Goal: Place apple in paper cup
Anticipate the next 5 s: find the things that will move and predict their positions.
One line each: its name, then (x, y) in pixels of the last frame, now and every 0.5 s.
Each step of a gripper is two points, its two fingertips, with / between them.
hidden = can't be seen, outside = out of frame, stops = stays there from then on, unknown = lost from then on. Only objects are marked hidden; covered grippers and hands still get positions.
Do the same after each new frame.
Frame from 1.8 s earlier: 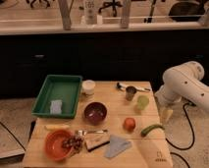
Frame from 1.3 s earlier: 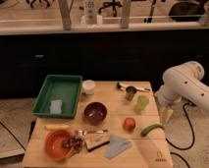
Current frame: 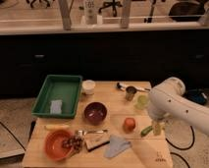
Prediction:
robot's right gripper: (156, 135)/(146, 111) (153, 137)/(141, 114) (150, 137)/(138, 115) (148, 136)/(134, 115) (146, 135)/(131, 115) (144, 134)/(129, 116) (143, 134)/(127, 116) (142, 135)/(127, 117) stops

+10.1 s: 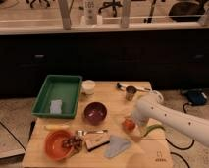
red apple: (129, 124) (129, 124) (130, 124) (131, 125) (133, 127) (135, 126) (135, 121) (133, 116) (132, 111) (131, 108) (130, 105)
green chili pepper: (151, 129) (152, 129) (152, 130) (153, 133) (155, 138) stops
robot's right gripper: (142, 135)/(125, 119) (142, 135)/(125, 119) (142, 135)/(125, 119) (142, 135)/(126, 120) (140, 132)/(130, 122) (136, 126)/(134, 124) (136, 121)/(133, 120) (134, 116)/(132, 114) (133, 112)/(131, 110) (132, 108)/(130, 107) (130, 105)/(128, 103)

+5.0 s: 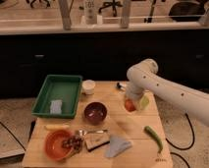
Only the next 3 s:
red apple: (130, 105) (128, 102) (125, 99) (123, 96) (119, 93) (116, 90) (113, 88)
robot's right gripper: (130, 105)/(128, 103) (128, 102)/(126, 100) (126, 99)/(124, 97) (123, 96)/(121, 95) (120, 93)/(118, 92) (116, 90)/(114, 89) (112, 88)/(110, 87)

